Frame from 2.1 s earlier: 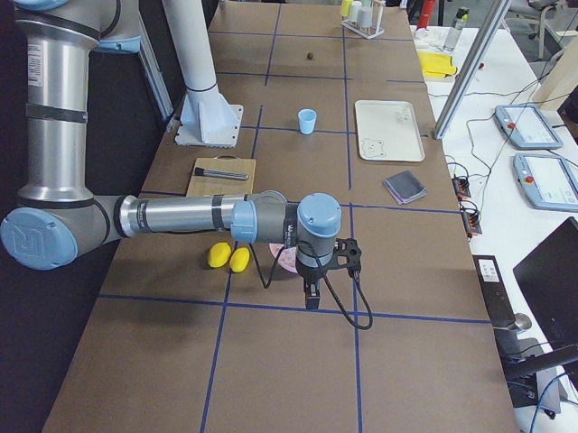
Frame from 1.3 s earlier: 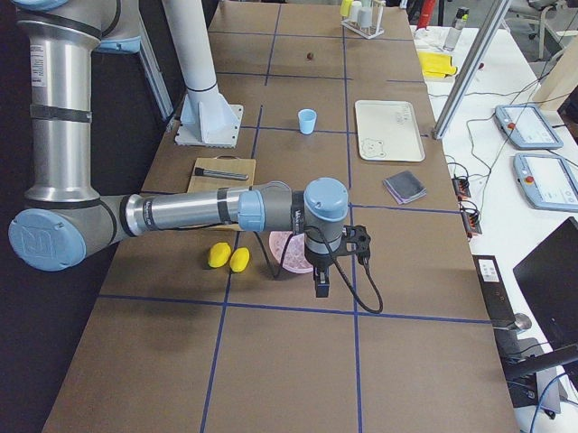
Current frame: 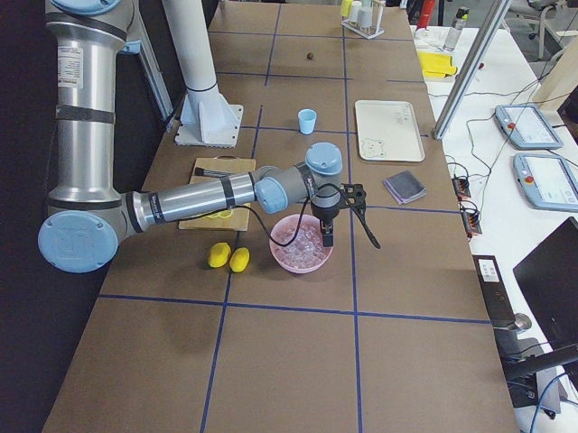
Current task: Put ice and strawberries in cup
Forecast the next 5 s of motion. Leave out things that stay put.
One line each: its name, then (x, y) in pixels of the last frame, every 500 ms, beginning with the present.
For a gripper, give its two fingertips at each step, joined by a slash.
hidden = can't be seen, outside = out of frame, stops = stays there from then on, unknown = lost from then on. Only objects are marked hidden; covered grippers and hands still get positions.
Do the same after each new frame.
clear ice cube: (308, 252) (308, 252) (308, 252) (308, 252) (308, 252) (308, 250) (312, 242) (317, 216) (322, 180) (326, 144) (317, 117)
robot's right gripper: (325, 219)/(327, 245) (320, 226)/(321, 251) (317, 231)/(318, 256) (315, 231)/(316, 253) (310, 237)/(311, 257) (310, 243)/(310, 251) (314, 234)/(315, 241) (322, 212)/(322, 219) (325, 175)/(326, 181) (324, 138)/(325, 144) (314, 107)/(315, 111)

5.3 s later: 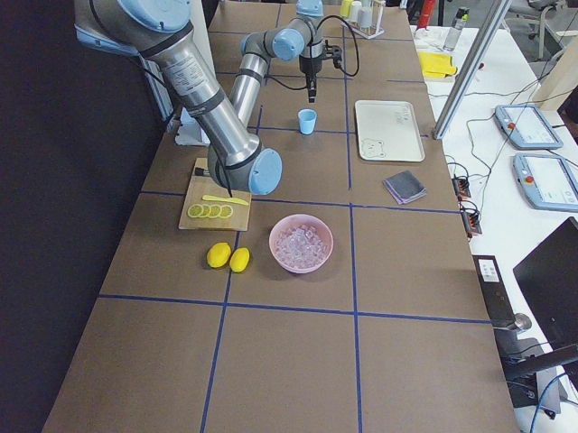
robot's right gripper: (311, 97)/(311, 102) (315, 98)/(315, 102) (309, 105)/(309, 109) (307, 106)/(308, 111) (308, 99)/(309, 112) (323, 102)/(324, 117) (333, 119)/(337, 136) (331, 151)/(339, 169) (322, 188)/(331, 209) (312, 204)/(321, 227) (309, 207)/(318, 229)

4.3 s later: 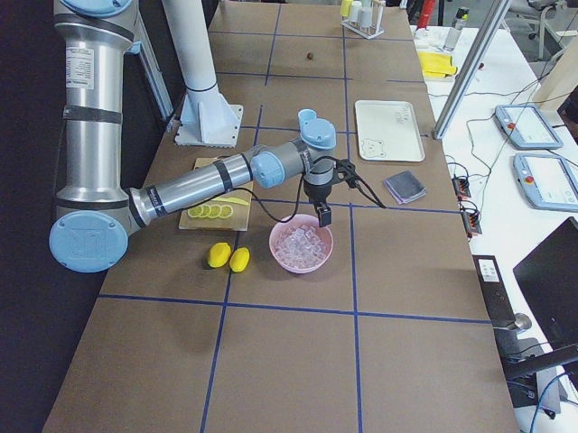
clear ice cube: (305, 241) (305, 241) (305, 241) (305, 241) (305, 241) (305, 241) (305, 241) (305, 238) (308, 233) (313, 194) (317, 152)
robot's right gripper: (313, 203)/(323, 225) (310, 205)/(319, 228) (306, 212)/(314, 234) (302, 214)/(309, 235) (300, 220)/(307, 239) (298, 223)/(305, 241) (297, 224)/(303, 240) (297, 231)/(300, 238) (303, 228)/(305, 233) (322, 189)/(323, 194) (327, 142)/(328, 147)

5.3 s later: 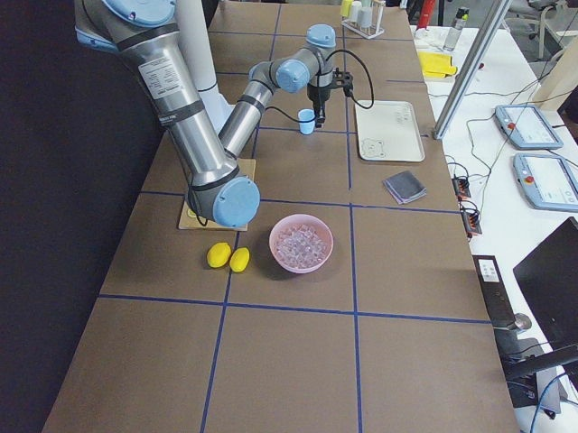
clear ice cube: (320, 126) (314, 119) (308, 111) (304, 106) (304, 111) hidden hidden hidden hidden hidden hidden
robot's right gripper: (318, 123)/(319, 127) (310, 102)/(310, 105) (308, 96)/(308, 99) (303, 105)/(304, 108) (304, 106)/(305, 112) (308, 99)/(308, 112) (320, 104)/(322, 118) (325, 126)/(330, 143) (320, 163)/(329, 183) (306, 200)/(318, 222) (296, 221)/(307, 244)

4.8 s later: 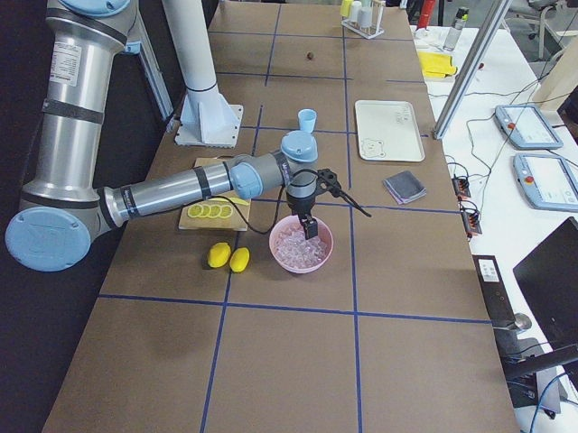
clear ice cube: (287, 254) (287, 254) (287, 254) (287, 254) (287, 254) (287, 254) (286, 254) (285, 252) (296, 215) (308, 178) (320, 140)
robot's right gripper: (297, 214)/(309, 236) (297, 225)/(307, 248) (294, 230)/(303, 252) (288, 237)/(298, 259) (284, 237)/(293, 259) (282, 238)/(291, 258) (284, 245)/(288, 254) (283, 245)/(286, 253) (293, 237)/(296, 245) (314, 196)/(317, 203) (325, 137)/(326, 143)

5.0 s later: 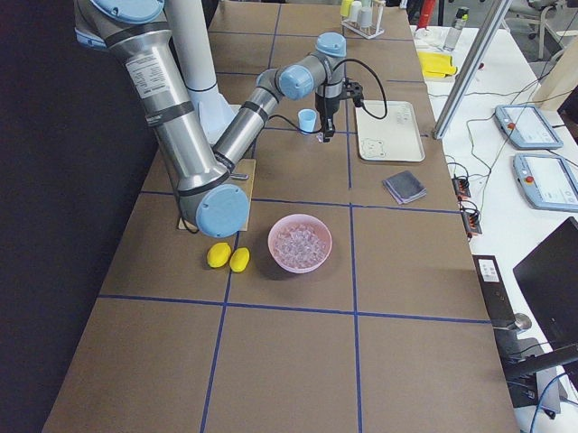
clear ice cube: (321, 138) (316, 110) (312, 93) (308, 102) hidden hidden hidden hidden hidden hidden hidden
robot's right gripper: (324, 134)/(326, 141) (318, 100)/(319, 105) (315, 90)/(315, 95) (311, 100)/(311, 105) (309, 104)/(310, 111) (313, 97)/(313, 110) (338, 102)/(340, 117) (361, 126)/(368, 144) (378, 184)/(393, 207) (359, 249)/(372, 279) (320, 284)/(325, 317)

